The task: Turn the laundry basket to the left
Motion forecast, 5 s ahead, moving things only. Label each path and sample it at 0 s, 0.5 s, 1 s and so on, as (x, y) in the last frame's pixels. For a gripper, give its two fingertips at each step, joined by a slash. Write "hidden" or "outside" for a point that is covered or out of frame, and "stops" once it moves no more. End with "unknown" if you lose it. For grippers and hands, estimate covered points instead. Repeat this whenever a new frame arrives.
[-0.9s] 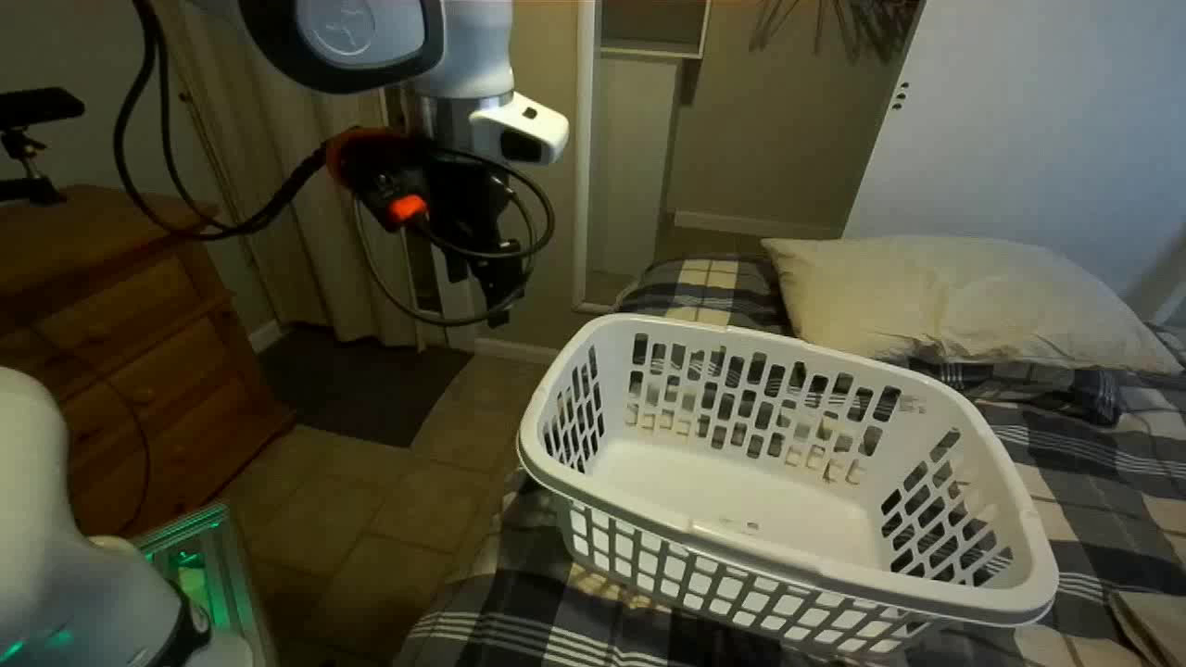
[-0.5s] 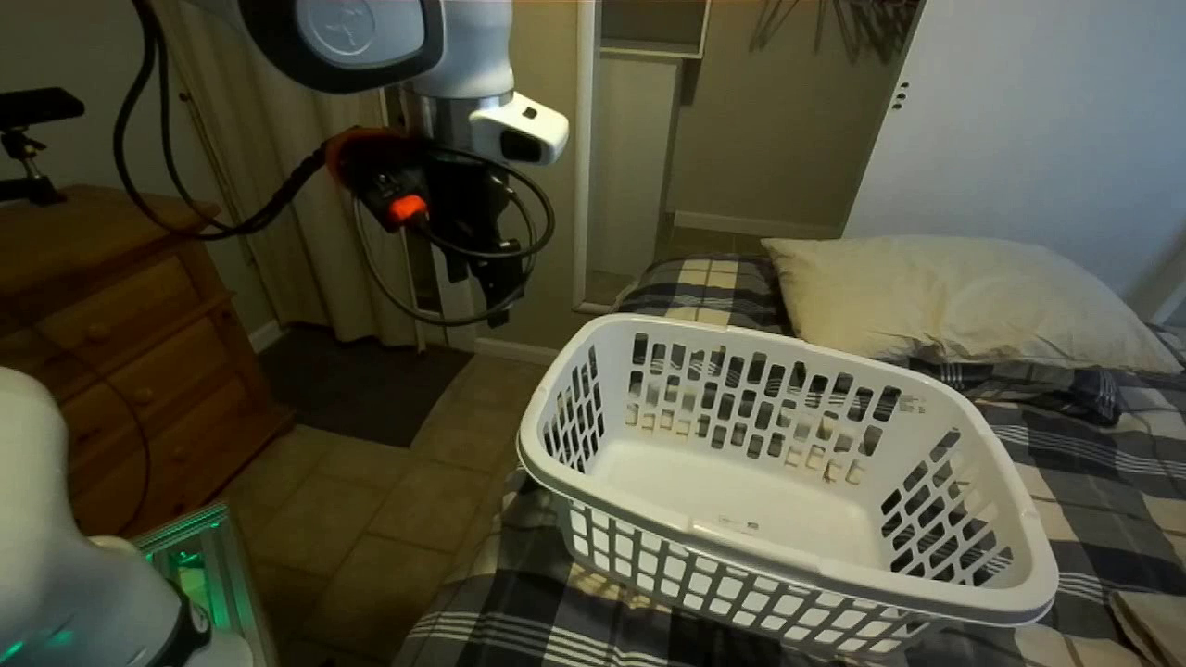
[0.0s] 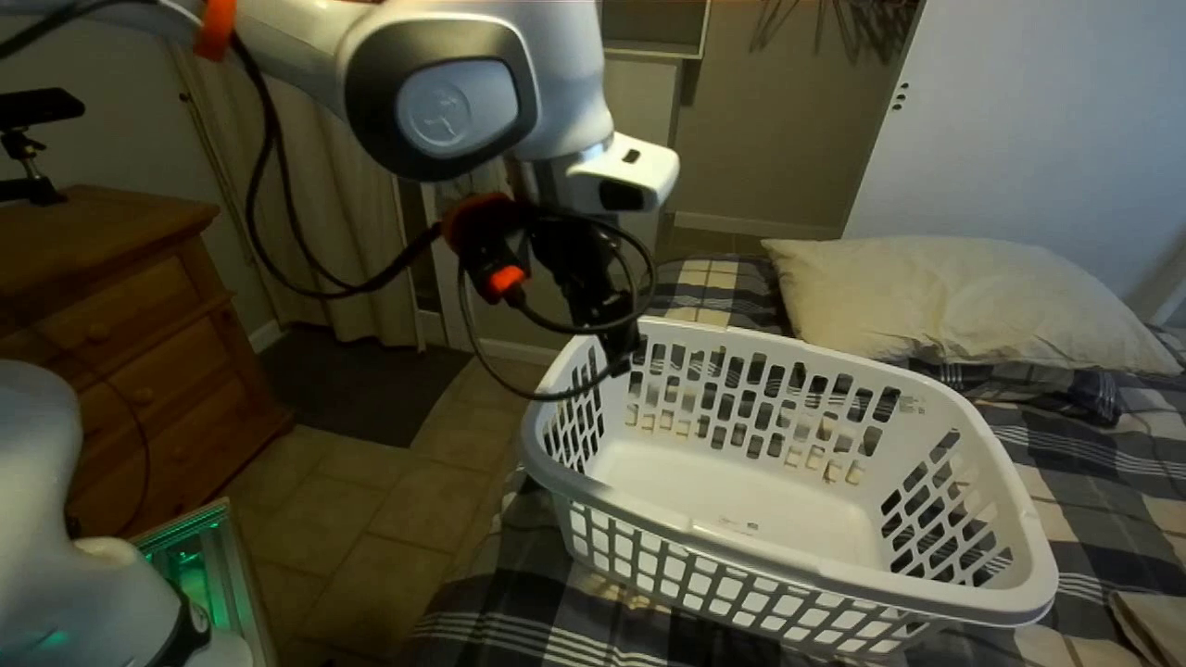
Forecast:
white plastic laundry basket: (784, 485) (784, 485) (784, 485) (784, 485) (784, 485) (785, 483) (784, 481) (788, 479) (795, 477) (802, 474) (830, 479)
gripper: (618, 370)/(584, 325) (718, 485)/(696, 427) (758, 573)/(742, 508) (744, 606)/(737, 536) (742, 586)/(738, 536) (747, 577)/(745, 553) (731, 542)/(737, 524) (724, 536)/(731, 519) (715, 521)/(726, 505) (703, 476)/(717, 462) (694, 471)/(711, 458)

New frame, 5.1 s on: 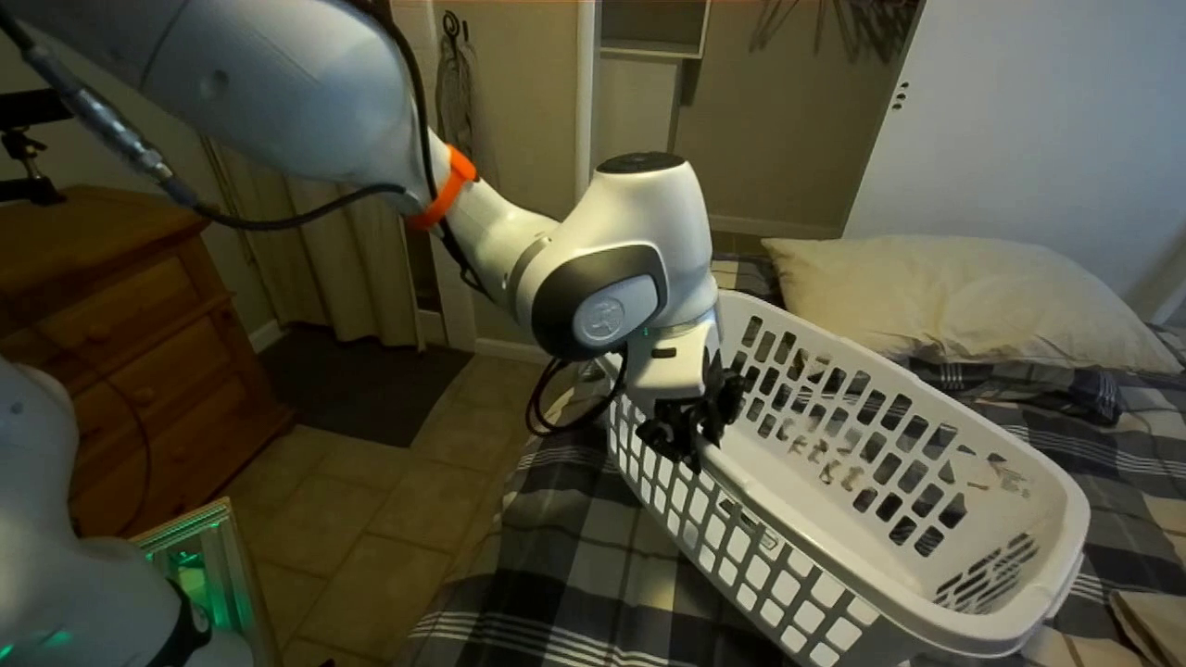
white plastic laundry basket: (834, 480) (843, 476) (852, 473) (868, 473) (855, 487) (850, 486) (845, 495) stops
gripper: (697, 469)/(713, 457) (711, 446)/(731, 435) (683, 413)/(702, 404) (673, 400)/(691, 390) (664, 419)/(682, 411) (660, 408)/(679, 402) (684, 380)/(733, 363) (640, 369)/(701, 340) (641, 354)/(694, 311) (652, 357)/(694, 306) (658, 353)/(684, 300)

